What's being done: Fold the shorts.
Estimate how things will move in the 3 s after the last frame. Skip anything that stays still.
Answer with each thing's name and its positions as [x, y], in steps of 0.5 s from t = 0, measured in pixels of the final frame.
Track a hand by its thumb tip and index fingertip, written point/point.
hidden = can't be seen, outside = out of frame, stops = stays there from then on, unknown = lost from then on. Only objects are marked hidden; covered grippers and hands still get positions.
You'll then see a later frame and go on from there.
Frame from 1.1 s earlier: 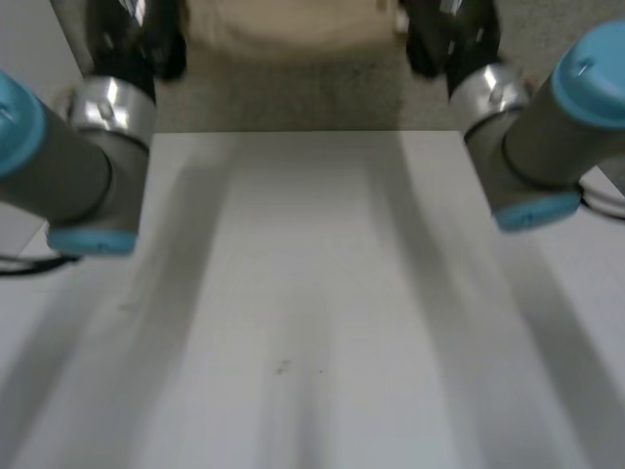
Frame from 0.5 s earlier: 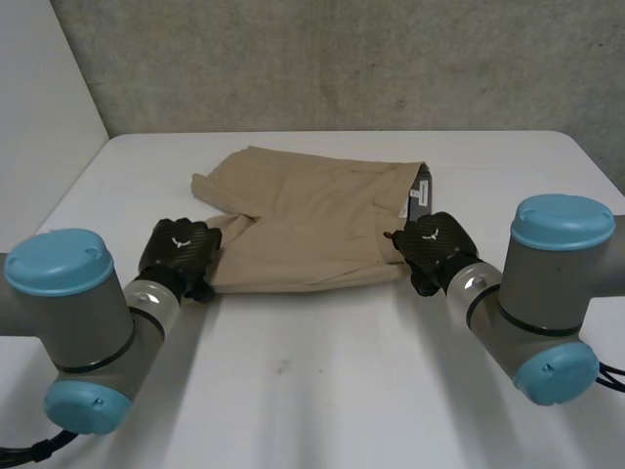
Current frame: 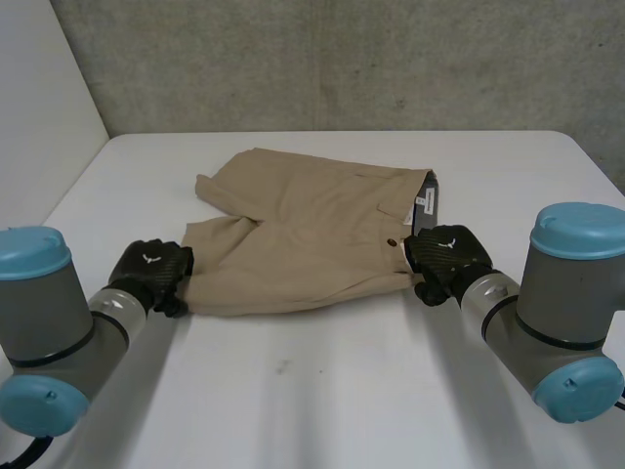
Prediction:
tan shorts: [305, 234] [303, 247] [314, 324] [344, 269] stops
left robot hand: [185, 306]/[189, 273] [166, 317]/[178, 287] [151, 369]/[178, 339] [243, 210]/[253, 193] [246, 198]/[260, 162] [248, 185]/[266, 130] [250, 178]/[270, 111]
right robot hand: [417, 286]/[407, 256] [431, 293]/[412, 264] [473, 376]/[437, 349] [454, 242]/[439, 217] [455, 220]/[441, 174] [456, 197]/[443, 131] [456, 184]/[444, 106]

